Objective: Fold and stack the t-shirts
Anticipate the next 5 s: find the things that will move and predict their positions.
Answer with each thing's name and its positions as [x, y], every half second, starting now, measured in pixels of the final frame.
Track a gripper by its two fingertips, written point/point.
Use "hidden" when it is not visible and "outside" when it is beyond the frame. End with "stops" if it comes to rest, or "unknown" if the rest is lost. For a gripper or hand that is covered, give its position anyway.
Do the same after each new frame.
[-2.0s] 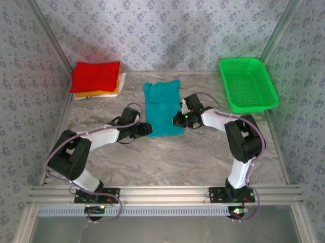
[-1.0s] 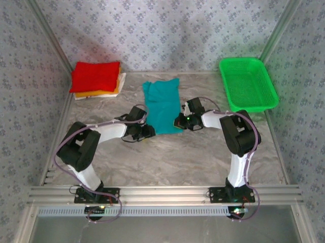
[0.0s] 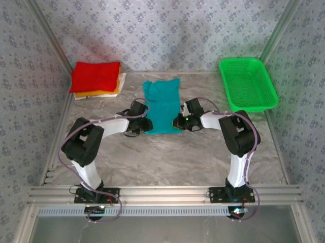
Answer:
teal t-shirt: [162, 107] [162, 107] [161, 109] [160, 110] [160, 110] [161, 112] [165, 125] [166, 127] [166, 121] [166, 116] [166, 114]
robot's left gripper: [145, 129]/[150, 128] [150, 131]/[150, 131] [145, 131]/[145, 131] [146, 132]/[146, 132] [146, 133]/[146, 133] [146, 133]/[146, 133] [148, 156]/[148, 156] [152, 135]/[152, 135] [147, 108]/[151, 107] [147, 98]/[152, 97] [154, 122]/[156, 122]
robot's right gripper: [173, 125]/[173, 125] [173, 125]/[173, 125] [177, 123]/[181, 126] [175, 132]/[181, 136] [173, 132]/[176, 134] [176, 132]/[176, 132] [181, 156]/[181, 157] [185, 134]/[186, 134] [181, 101]/[183, 102] [180, 96]/[181, 96] [175, 120]/[175, 120]

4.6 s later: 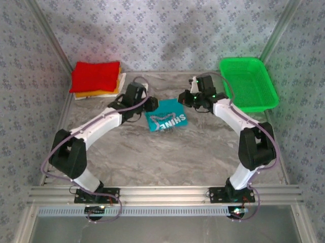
teal t-shirt: [166, 114] [166, 114] [166, 114] [167, 114] [169, 114] [163, 111] [152, 102] [137, 84] [123, 71] [114, 67] [105, 66]
robot's left gripper: [152, 103]/[156, 103] [154, 123]/[156, 122] [141, 115]/[147, 112] [145, 123]/[154, 118] [153, 119]/[159, 116] [158, 117]/[158, 116] [138, 102]/[138, 102] [127, 81]/[128, 81] [120, 64]/[120, 64] [107, 60]/[107, 60] [94, 62]/[95, 62]
robot's right gripper: [178, 100]/[179, 100] [175, 119]/[175, 120] [174, 106]/[174, 106] [176, 113]/[176, 113] [176, 113]/[176, 113] [175, 112]/[176, 112] [176, 91]/[181, 96] [177, 99]/[182, 104] [179, 103]/[184, 108] stops

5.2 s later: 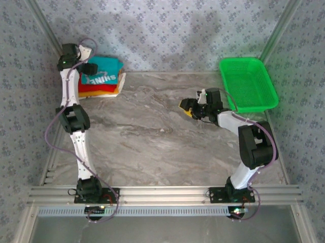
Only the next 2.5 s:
robot's left gripper: [83, 65]/[95, 68] [42, 62]/[62, 60] [75, 105]/[94, 100] [90, 123]/[108, 120] [91, 121]/[108, 119] [93, 112]/[110, 111]
robot's right gripper: [179, 105]/[184, 111] [178, 100]/[184, 105] [199, 100]/[216, 102] [218, 115]/[236, 117] [216, 118]/[234, 118] [217, 113]/[235, 114]

